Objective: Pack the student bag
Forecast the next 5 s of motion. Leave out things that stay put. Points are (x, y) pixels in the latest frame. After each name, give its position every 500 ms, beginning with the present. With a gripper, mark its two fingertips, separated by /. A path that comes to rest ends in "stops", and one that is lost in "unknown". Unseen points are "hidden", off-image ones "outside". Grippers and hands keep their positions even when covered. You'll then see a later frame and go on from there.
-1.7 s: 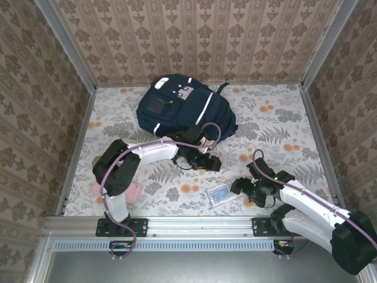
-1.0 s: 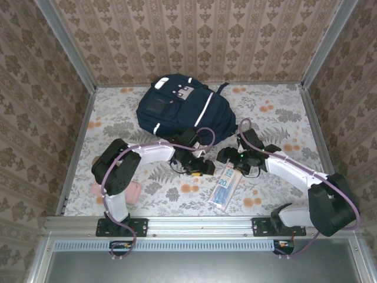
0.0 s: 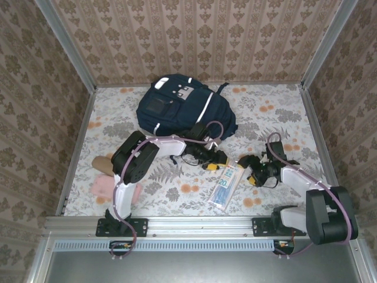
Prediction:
clear pack of blue pens: (226, 186) (223, 185) (221, 184) (219, 183) (222, 182) (226, 182) (224, 172) (232, 145) (223, 121) hidden hidden
robot's left gripper: (219, 169)/(227, 166) (220, 168)/(228, 165) (221, 168)/(227, 166) (218, 167)/(224, 165) (197, 106)/(208, 105) (200, 109)/(209, 107) (209, 109)/(210, 109) (200, 96)/(200, 96) (185, 78)/(185, 78) (183, 78)/(183, 78) (178, 82)/(184, 76)
robot's right gripper: (237, 166)/(245, 178) (228, 156)/(234, 168) (225, 155)/(229, 163) (226, 164)/(226, 164) (233, 163)/(233, 164) (231, 162)/(232, 162) (229, 151)/(230, 152) (243, 125)/(244, 126) (243, 105)/(243, 106) (200, 92)/(206, 104) (229, 93)/(241, 106)

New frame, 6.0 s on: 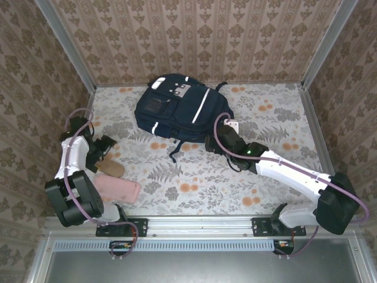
brown glasses case: (108, 166) (119, 157) (130, 149) (141, 140) (166, 133) (176, 133) (230, 111) (256, 115) (250, 118) hidden hidden
robot's left gripper: (100, 166)/(112, 148) (103, 173)/(114, 158) (111, 165)/(117, 156) (137, 142)/(143, 133) (164, 136)/(169, 125) (173, 137)/(179, 126) (180, 101)/(199, 91) (198, 108)/(212, 108) (204, 106)/(204, 106) (182, 80)/(182, 80) (179, 82)/(179, 82)
robot's right gripper: (211, 140)/(229, 141) (211, 140)/(229, 141) (210, 140)/(228, 141) (181, 144)/(193, 145) (173, 146)/(183, 149) (178, 140)/(181, 141) (225, 122)/(229, 124) (250, 127)/(254, 129) (246, 131)/(251, 133) (222, 112)/(226, 115) (178, 101)/(188, 111)

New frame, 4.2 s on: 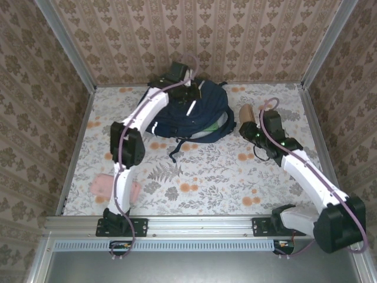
navy blue backpack: (186, 109) (183, 109) (181, 109) stops
pink pencil case: (115, 189) (115, 189) (115, 189) (115, 189) (115, 189) (115, 189) (116, 183) (116, 177) (119, 168) stops
robot's left gripper: (198, 97)/(198, 97) (183, 81)/(183, 81) (179, 83)/(179, 83) (161, 93)/(175, 86) (107, 168)/(121, 148) (113, 198)/(126, 178) (120, 191)/(128, 171) (119, 188)/(127, 168) (121, 181)/(130, 162) (120, 181)/(128, 161) (122, 178)/(127, 158)
robot's right gripper: (243, 128)/(247, 130) (202, 103)/(205, 107) (190, 105)/(199, 114) (214, 106)/(228, 113) (214, 131)/(232, 134) (216, 132)/(234, 134) (216, 130)/(234, 132) (214, 132)/(232, 133) stops

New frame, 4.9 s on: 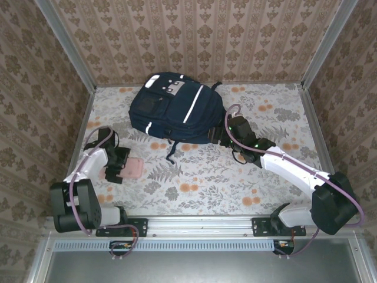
pink pencil case: (120, 167) (120, 166) (123, 162) (132, 153) (137, 148) (145, 145) (182, 130) (247, 103) (248, 108) (249, 113) (249, 116)
robot's left gripper: (121, 178)/(127, 158) (124, 176)/(128, 157) (127, 171)/(131, 154) (137, 163)/(142, 144) (141, 159)/(145, 139) (142, 158)/(145, 138) (153, 127)/(169, 112) (177, 97)/(197, 96) (191, 101)/(202, 99) (200, 101)/(204, 100) (200, 103)/(201, 103)
robot's right gripper: (213, 133)/(230, 135) (213, 133)/(230, 135) (211, 134)/(228, 137) (173, 152)/(186, 152) (149, 150)/(160, 150) (148, 149)/(151, 150) (184, 135)/(187, 136) (249, 111)/(253, 115) (255, 119)/(259, 122) (253, 122)/(257, 125) (251, 121)/(255, 125)

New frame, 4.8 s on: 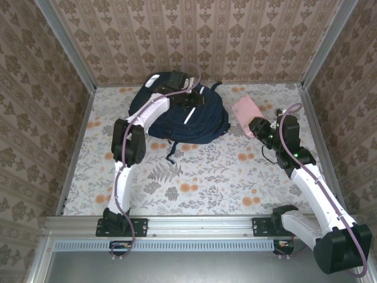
navy blue backpack: (178, 108) (178, 110) (177, 111) (177, 112) (178, 115) stops
robot's left gripper: (199, 103)/(202, 103) (193, 94)/(193, 94) (180, 85)/(180, 85) (180, 87)/(180, 87) (175, 89)/(175, 89) (190, 101)/(190, 101) (166, 106)/(177, 102) (136, 130)/(147, 121) (135, 134)/(146, 126) stops
robot's right gripper: (252, 122)/(256, 125) (249, 122)/(253, 126) (222, 124)/(225, 128) (183, 112)/(187, 117) (180, 117)/(192, 125) (226, 123)/(241, 131) (195, 146)/(204, 144) (171, 167)/(177, 165) (165, 157)/(173, 156) (166, 154)/(172, 154) (178, 155)/(178, 155)

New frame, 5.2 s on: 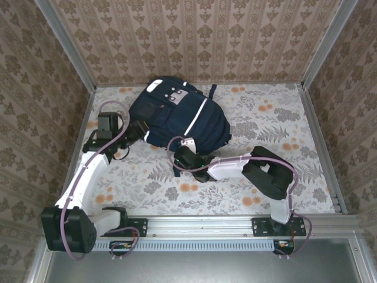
navy blue backpack: (179, 117) (179, 116) (179, 116) (177, 116) (175, 114) (174, 113) (173, 112) (173, 113) (173, 115) (174, 117) (181, 119)
robot's left gripper: (134, 136)/(145, 128) (137, 139)/(149, 132) (138, 140)/(150, 132) (142, 150)/(154, 144) (152, 151)/(164, 149) (161, 148)/(169, 147) (164, 148)/(170, 148) (173, 146)/(173, 146) (197, 150)/(197, 150) (180, 147)/(187, 149) (150, 139)/(161, 130)
robot's right gripper: (183, 156)/(184, 156) (184, 147)/(195, 145) (211, 125)/(228, 131) (215, 134)/(216, 134) (212, 124)/(212, 124) (210, 118)/(210, 119) (209, 116)/(209, 116) (210, 121)/(210, 122) (208, 128)/(209, 129) (213, 134)/(213, 134) (222, 130)/(222, 131)

